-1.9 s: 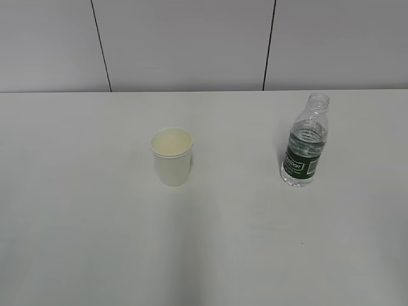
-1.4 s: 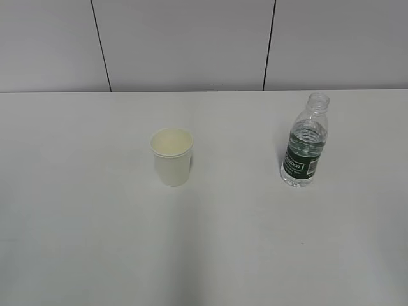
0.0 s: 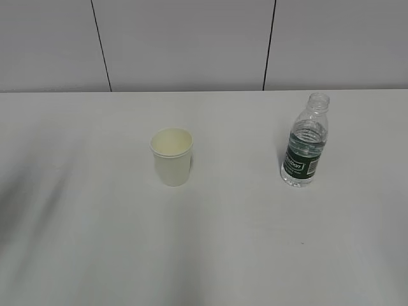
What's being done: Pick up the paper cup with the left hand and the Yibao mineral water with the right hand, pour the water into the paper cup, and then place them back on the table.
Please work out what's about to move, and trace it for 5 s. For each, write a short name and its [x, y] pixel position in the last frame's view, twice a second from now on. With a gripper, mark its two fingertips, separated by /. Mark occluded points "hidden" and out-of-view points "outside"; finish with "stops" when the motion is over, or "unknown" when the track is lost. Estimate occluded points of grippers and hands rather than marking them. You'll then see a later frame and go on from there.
robot's left gripper: outside [57, 120]/[87, 132] [109, 161]/[131, 177] [126, 155]/[154, 173] [143, 157]/[169, 176] [152, 155]/[176, 173] [156, 153]/[179, 171] [162, 153]/[185, 171] [164, 156]/[185, 172] [168, 155]/[188, 171] [169, 156]/[186, 169]

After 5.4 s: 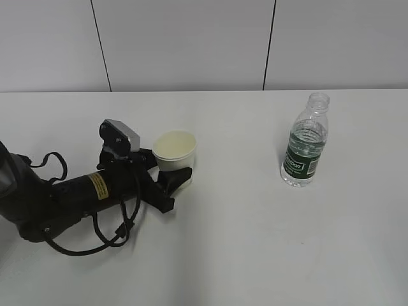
white paper cup: [175, 159] [176, 174] [178, 189] [180, 201] [179, 199] [179, 199] [180, 201] [179, 199] stops
robot's left gripper: [174, 159]/[189, 173] [170, 181]/[181, 198] [176, 197]/[184, 217] [179, 197]/[187, 216] [179, 196]/[187, 215] [179, 196]/[187, 215] [180, 197]/[187, 217] [179, 196]/[187, 216] stops
robot's right gripper: outside outside outside outside outside outside outside outside outside outside [355, 141]/[394, 124]

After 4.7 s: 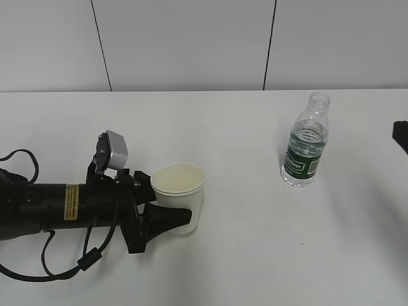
white paper cup: [178, 198] [178, 195] [177, 191] [178, 190] [193, 191] [192, 189] [193, 199] stops
clear water bottle with green label: [305, 143] [305, 143] [305, 143] [305, 143] [305, 143] [305, 143] [306, 142] [306, 142] [304, 140] [296, 135] [288, 130]
robot's left gripper: [179, 195]/[187, 214] [179, 194]/[187, 213] [177, 189]/[186, 206] [177, 186]/[186, 205] [192, 187]/[202, 208] [191, 185]/[202, 206] [192, 195]/[202, 217] [192, 195]/[202, 216] [192, 195]/[202, 216] [193, 199]/[202, 220] [194, 194]/[203, 215]
robot's right gripper: [397, 128]/outside [342, 143]/[379, 126] [319, 151]/[352, 137] [310, 166]/[341, 154] [309, 182]/[339, 170] [303, 173]/[332, 161] [291, 171]/[318, 159] [286, 163]/[313, 152] [286, 162]/[308, 153] [277, 168]/[297, 155] [269, 149]/[287, 135]

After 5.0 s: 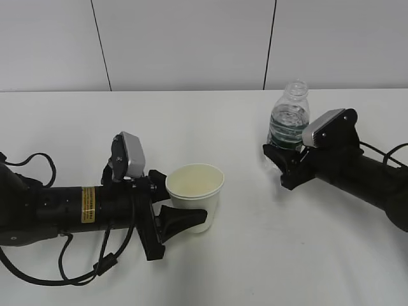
white paper cup: [195, 198] [210, 193] [226, 189] [236, 182] [235, 177] [234, 182] [234, 187] [234, 186] [235, 187] [234, 189] [233, 192]
clear water bottle with green label: [288, 129] [281, 131] [274, 132] [271, 134] [269, 132] [267, 130] [266, 128] stops
robot's left gripper: [194, 194]/[203, 215] [199, 194]/[207, 216] [221, 186]/[231, 208] [237, 179]/[247, 202] [233, 172]/[245, 193] [231, 179]/[242, 200] [232, 184]/[243, 206] [229, 181]/[241, 201] [233, 182]/[244, 204] [231, 187]/[242, 208] [229, 188]/[240, 209]
robot's right gripper: [268, 146]/[286, 132] [257, 145]/[274, 128] [257, 148]/[272, 127] [258, 149]/[271, 126] [259, 143]/[270, 119] [259, 141]/[269, 115] [260, 136]/[268, 111] [261, 129]/[269, 103] stops

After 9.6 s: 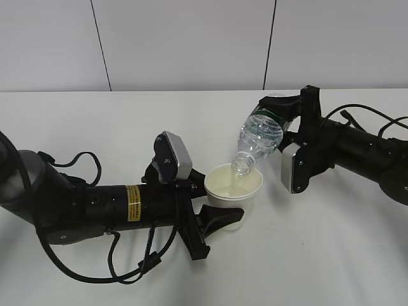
white paper cup: [233, 196] [233, 197] [233, 197] [233, 197] [228, 189] [210, 171] [195, 161] [181, 154] [166, 146] [162, 146] [162, 149]
clear water bottle with green label: [263, 131] [263, 131] [263, 131] [263, 130] [266, 122] [276, 109] [281, 105] [283, 104] [285, 104] [285, 105] [283, 107]
robot's left gripper: [229, 191]/[240, 213] [229, 191]/[239, 213] [229, 192]/[239, 213] [229, 192]/[240, 213] [226, 186]/[238, 206] [209, 169]/[222, 186] [185, 148]/[198, 163] [164, 134]/[179, 147] [159, 141]/[174, 153] [159, 149]/[174, 161] [158, 154]/[178, 167]
robot's right gripper: [265, 126]/[265, 102] [265, 126]/[265, 102] [265, 126]/[265, 102] [265, 125]/[265, 102] [263, 127]/[269, 101] [262, 122]/[277, 99] [265, 114]/[284, 98] [265, 113]/[284, 101] [267, 124]/[286, 113] [267, 129]/[285, 117] [265, 131]/[283, 119]

